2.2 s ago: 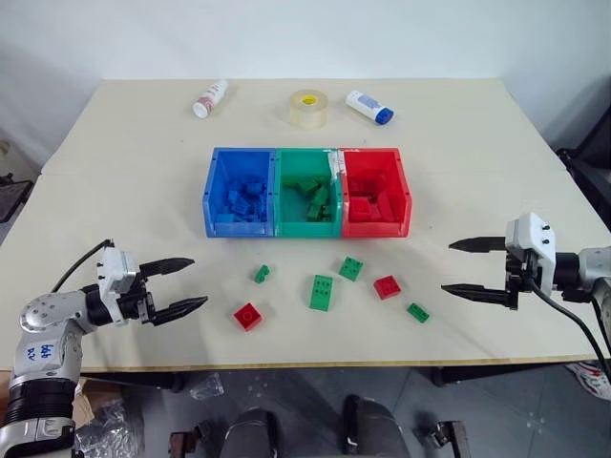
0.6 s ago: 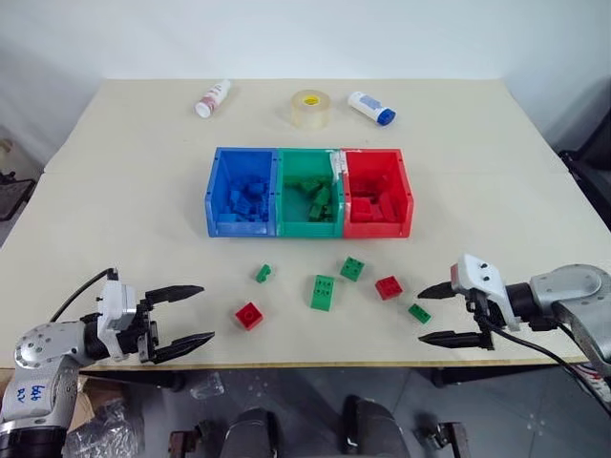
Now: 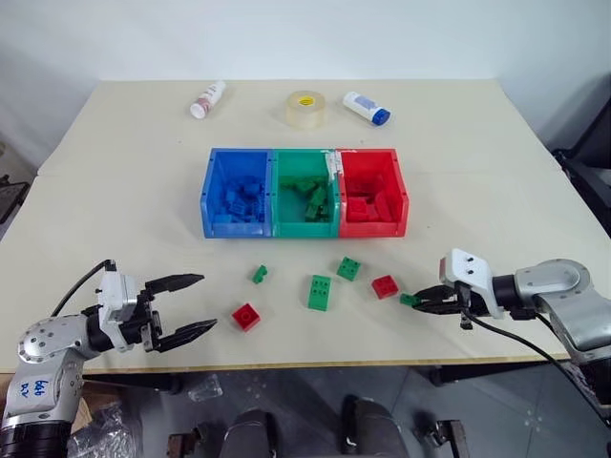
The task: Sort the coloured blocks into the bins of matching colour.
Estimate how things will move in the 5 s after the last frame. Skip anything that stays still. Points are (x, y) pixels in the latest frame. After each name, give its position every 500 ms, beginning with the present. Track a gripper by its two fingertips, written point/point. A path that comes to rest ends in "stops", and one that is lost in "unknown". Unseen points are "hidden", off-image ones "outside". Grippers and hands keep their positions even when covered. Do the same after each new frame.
small green rectangular block: (411, 301) (354, 216) (297, 205) (292, 208) (295, 208) (296, 208) (295, 208) (291, 208) (293, 208) stops
red square block: (385, 287) (382, 283) (379, 281) (380, 281) (381, 279) (381, 278) (378, 232) (366, 174) (358, 189) stops
left gripper: (204, 277)/(218, 321) (215, 264)/(227, 307) (220, 253)/(231, 295) (218, 252)/(227, 294) (220, 255)/(228, 297) (223, 258)/(230, 300) (230, 255)/(236, 297) (239, 247)/(245, 289) stops
right gripper: (413, 296)/(411, 306) (356, 212)/(352, 224) (325, 168)/(311, 201) (393, 233)/(384, 274) (397, 256)/(393, 291) (379, 263)/(379, 291) (370, 220)/(367, 244) (373, 151)/(357, 182) (394, 194)/(378, 235) (406, 256)/(397, 296) (367, 255)/(356, 289)

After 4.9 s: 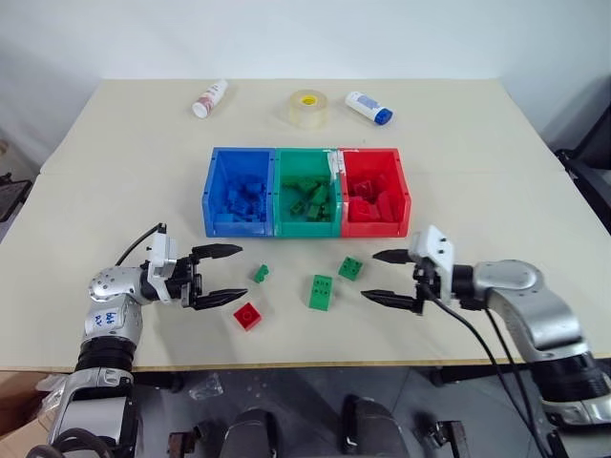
green square block: (350, 268) (350, 268) (334, 250) (315, 231) (299, 215) stops
left gripper: (243, 249)/(248, 290) (243, 254)/(247, 298) (243, 252)/(248, 296) (243, 250)/(248, 293) (241, 248)/(247, 291) (236, 249)/(241, 291) (239, 256)/(244, 299) (237, 261)/(242, 305) stops
right gripper: (372, 256)/(360, 292) (347, 252)/(338, 275) (350, 247)/(339, 272) (351, 235)/(339, 269) (366, 237)/(354, 278) (405, 279)/(397, 322) (330, 265)/(321, 303) (316, 278)/(310, 312) (321, 274)/(315, 312) (325, 271)/(320, 311) (320, 279)/(318, 305)

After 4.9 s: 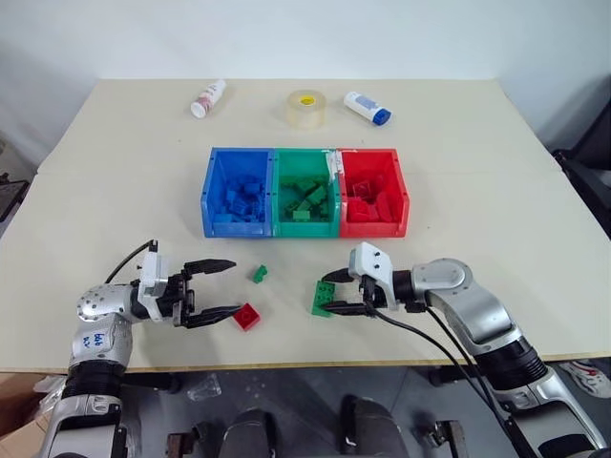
red square block: (361, 190) (361, 190) hidden hidden (352, 189) (359, 190) (362, 190) (365, 191) (372, 191) stops
green square block: (302, 215) (302, 215) (299, 215) (296, 217) (294, 217) (301, 217) (304, 217) (307, 217) (314, 217) (318, 217) hidden
long green block: (324, 299) (320, 297) (304, 221) (288, 199) (284, 200) (291, 199) (294, 199) (298, 199) (303, 199) hidden hidden
red square block: (246, 317) (246, 317) (244, 318) (242, 319) (239, 321) (244, 318) (261, 296) (278, 274) (332, 220) (386, 201) (383, 213)
left gripper: (237, 264)/(242, 307) (236, 263)/(241, 306) (237, 258)/(243, 302) (237, 257)/(243, 302) (208, 271)/(219, 315) (171, 306)/(190, 352) (221, 284)/(235, 320) (270, 262)/(281, 288) (337, 199)/(348, 223) (382, 155)/(399, 184) (314, 194)/(333, 232)
right gripper: (321, 279)/(319, 306) (316, 281)/(313, 299) (306, 205)/(299, 222) (302, 166)/(282, 207) (351, 267)/(357, 312) (349, 257)/(357, 300) (363, 253)/(366, 296) (376, 250)/(375, 293) (398, 248)/(386, 290) (402, 245)/(386, 286) (395, 241)/(384, 282)

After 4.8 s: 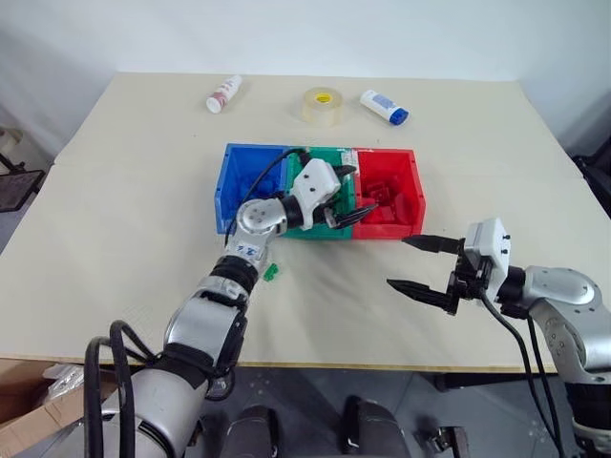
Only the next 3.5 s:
red square block: (386, 214) (378, 212) (375, 212) (372, 211) (381, 212) (383, 213) (376, 212) (377, 212)
small narrow green block: (270, 272) (264, 273) (263, 273) (261, 273) (287, 229) (316, 191) (323, 179) (326, 181)
left gripper: (357, 169)/(378, 204) (250, 231)/(264, 273) (206, 260)/(221, 300) (264, 258)/(275, 285) (285, 222)/(294, 237) (302, 182)/(316, 205) (266, 190)/(277, 228) (219, 223)/(233, 258)
right gripper: (401, 239)/(387, 281) (386, 242)/(379, 284) (380, 240)/(375, 282) (383, 249)/(377, 291) (390, 248)/(381, 289) (395, 248)/(383, 289) (404, 241)/(394, 282) (414, 236)/(407, 275)

